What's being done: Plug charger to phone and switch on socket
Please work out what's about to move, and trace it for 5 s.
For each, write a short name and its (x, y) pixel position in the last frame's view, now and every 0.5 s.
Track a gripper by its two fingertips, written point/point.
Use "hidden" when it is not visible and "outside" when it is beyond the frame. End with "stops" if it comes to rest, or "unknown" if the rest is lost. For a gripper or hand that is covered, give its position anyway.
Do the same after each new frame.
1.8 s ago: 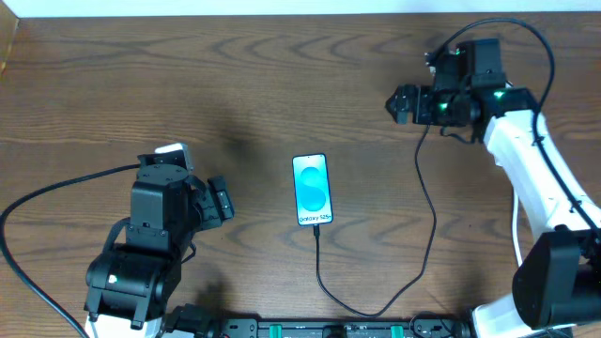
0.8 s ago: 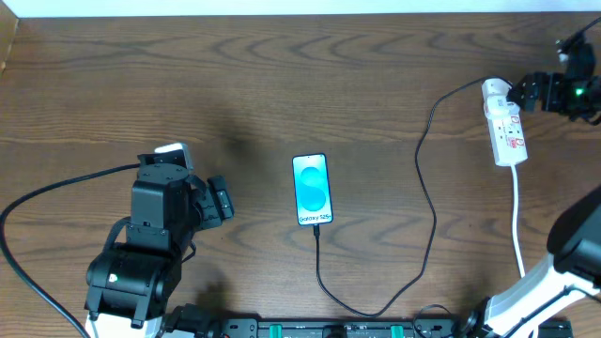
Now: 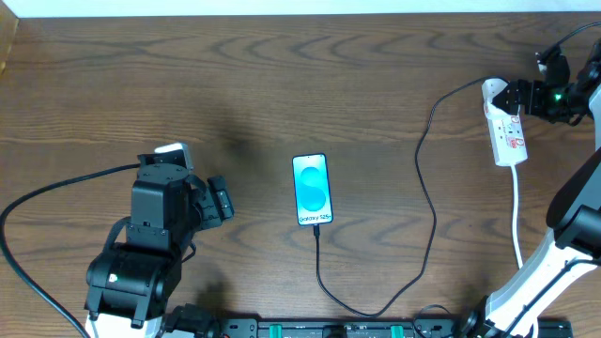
robot's left gripper: (178, 190)/(223, 181) (178, 190)/(223, 181) (178, 190)/(223, 181) (178, 190)/(222, 181) (178, 190)/(223, 181) (178, 190)/(222, 181) (178, 190)/(223, 181) (178, 190)/(223, 181) (178, 190)/(222, 181) (175, 199)/(220, 189) (163, 212)/(205, 201)
robot's right gripper: (496, 101)/(532, 106) (483, 107)/(518, 112) (481, 108)/(515, 115) (479, 111)/(514, 117) (480, 108)/(513, 117) (480, 101)/(512, 114) (516, 86)/(560, 100) (548, 51)/outside stops

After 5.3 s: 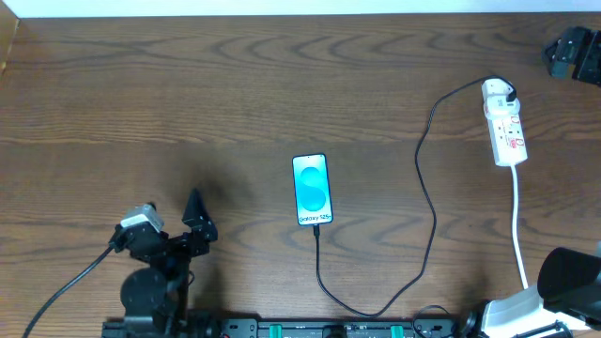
robot's left gripper: (155, 202)/(195, 190) (160, 182)/(203, 178) (178, 189)/(221, 192) (171, 192)/(214, 190) stops
robot's right gripper: (546, 51)/outside (546, 51)/outside (546, 51)/outside (546, 51)/outside (546, 51)/outside (546, 51)/outside (546, 51)/outside (540, 48)/(598, 58) (495, 39)/(568, 29) (445, 94)/(500, 87) (446, 134)/(500, 130)

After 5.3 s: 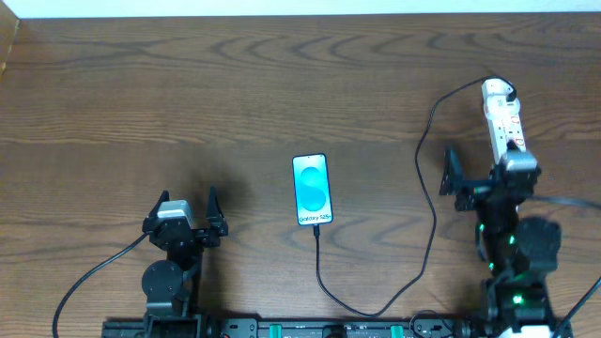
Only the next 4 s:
robot's right gripper: (448, 150)/(504, 145) (443, 178)/(496, 174) (446, 188)/(499, 187) stops

